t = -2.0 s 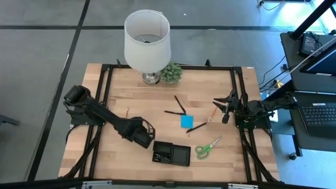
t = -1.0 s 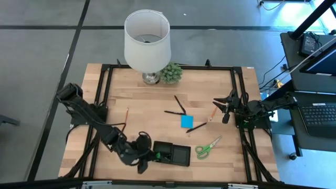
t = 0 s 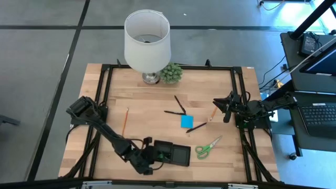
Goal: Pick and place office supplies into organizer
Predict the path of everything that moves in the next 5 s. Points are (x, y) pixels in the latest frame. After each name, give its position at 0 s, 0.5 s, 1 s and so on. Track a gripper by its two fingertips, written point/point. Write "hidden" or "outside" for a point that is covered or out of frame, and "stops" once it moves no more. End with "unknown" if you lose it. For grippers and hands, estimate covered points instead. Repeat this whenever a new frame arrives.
robot's left gripper: (160, 155)/(160, 158) (160, 157)/(160, 160) (160, 158)/(160, 162) (160, 155)/(160, 159) (149, 121)/(151, 124) (149, 119)/(151, 120) (151, 119)/(151, 121) (151, 118)/(151, 119) (151, 117)/(151, 118) (148, 121)/(149, 122) (148, 119)/(149, 120)
robot's right gripper: (213, 102)/(214, 99) (213, 102)/(214, 99) (213, 102)/(214, 99) (213, 102)/(214, 99) (213, 102)/(214, 99) (213, 102)/(214, 99) (213, 101)/(214, 99) (214, 99)/(215, 97) (216, 99)/(216, 96) (212, 101)/(213, 98) (206, 101)/(206, 98)

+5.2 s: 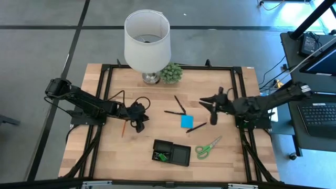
black pen: (175, 113) (175, 113) (175, 113) (175, 113) (175, 113) (176, 112) (176, 112) (176, 112) (176, 111) (178, 108) (179, 106)
robot's left gripper: (149, 118)/(149, 119) (154, 112)/(155, 115) (161, 105)/(161, 109) (167, 109)/(167, 113) (166, 111)/(166, 114) (165, 113)/(165, 113) (166, 114)/(166, 114) (168, 113)/(167, 114) (169, 112)/(169, 112) (171, 108)/(171, 109) (171, 104)/(171, 105)
robot's right gripper: (198, 102)/(199, 99) (188, 104)/(189, 101) (185, 106)/(186, 104) (185, 106)/(187, 104) (185, 106)/(187, 104) (187, 109)/(188, 106) (187, 112)/(188, 109) (186, 114)/(189, 108) (186, 114)/(189, 107) (188, 114)/(190, 107) (185, 112)/(186, 104)

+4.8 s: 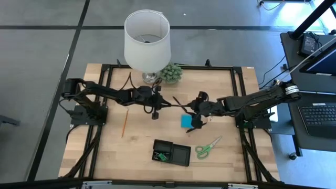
black pen: (179, 106) (179, 106) (179, 105) (179, 105) (180, 106) (179, 117) (172, 138) (166, 146) stops
robot's left gripper: (171, 105)/(171, 106) (171, 104)/(171, 105) (171, 104)/(171, 105) (171, 104)/(171, 105) (168, 108)/(168, 112) (147, 113)/(148, 117) stops
robot's right gripper: (186, 112)/(187, 105) (185, 111)/(187, 104) (186, 108)/(187, 104) (186, 107)/(187, 105) (190, 104)/(191, 102) (188, 121)/(188, 119) (180, 139)/(180, 137) (174, 145)/(174, 143) (172, 147)/(173, 145) (172, 148)/(172, 145) (177, 146)/(178, 140)

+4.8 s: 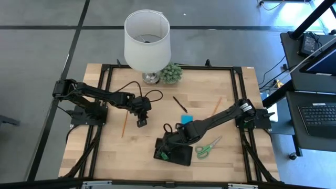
robot's left gripper: (148, 114)/(148, 118) (145, 115)/(147, 118) (138, 118)/(139, 120) (139, 117)/(140, 121) (151, 112)/(151, 116) (144, 108)/(146, 112) (120, 132)/(124, 134) (120, 136)/(124, 138) (120, 137)/(125, 138) (121, 136)/(123, 137) (122, 135)/(122, 135)
robot's right gripper: (176, 149)/(176, 143) (178, 137)/(178, 131) (167, 111)/(166, 105) (165, 111)/(165, 105) (184, 111)/(184, 107) (188, 112)/(188, 108) (188, 109)/(188, 104) stops

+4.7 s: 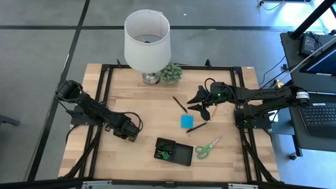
orange pencil: hidden hidden hidden (156, 115) (160, 115) (163, 114) (164, 113) (166, 112) (166, 112) (166, 113) (170, 113)
robot's left gripper: (121, 136)/(122, 136) (123, 134)/(123, 134) (133, 127)/(133, 127) (145, 122)/(145, 122) (152, 117)/(152, 117) (153, 117)/(153, 117) (154, 117)/(154, 117) (154, 115)/(154, 115) (156, 116)/(156, 116) (156, 116)/(156, 116) (152, 119)/(153, 122)
robot's right gripper: (188, 108)/(187, 103) (188, 108)/(187, 103) (187, 109)/(187, 104) (183, 112)/(183, 108) (180, 113)/(179, 108) (178, 109)/(178, 104) (178, 110)/(178, 105) (177, 111)/(177, 106) (175, 111)/(175, 107) stops

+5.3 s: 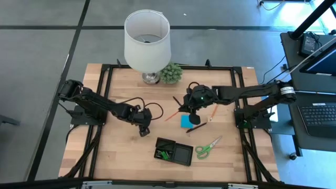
orange pencil: (176, 112) (178, 125) (176, 132) (171, 140) (170, 141) (168, 142) stops
robot's left gripper: (147, 121)/(148, 125) (146, 119)/(147, 122) (146, 117)/(148, 120) (146, 116)/(148, 120) (146, 116)/(148, 120) (146, 116)/(148, 120) (146, 116)/(148, 120) (153, 116)/(155, 120) (158, 112)/(160, 116) (163, 98)/(164, 102) (165, 93)/(165, 97)
robot's right gripper: (179, 111)/(179, 111) (182, 124)/(182, 123) (180, 131)/(180, 130) (175, 139)/(175, 138) (175, 139)/(175, 138) (176, 140)/(176, 137) (185, 135)/(185, 130) (202, 113)/(203, 109) (191, 109)/(193, 105) (185, 106)/(186, 103) (183, 109)/(184, 106)

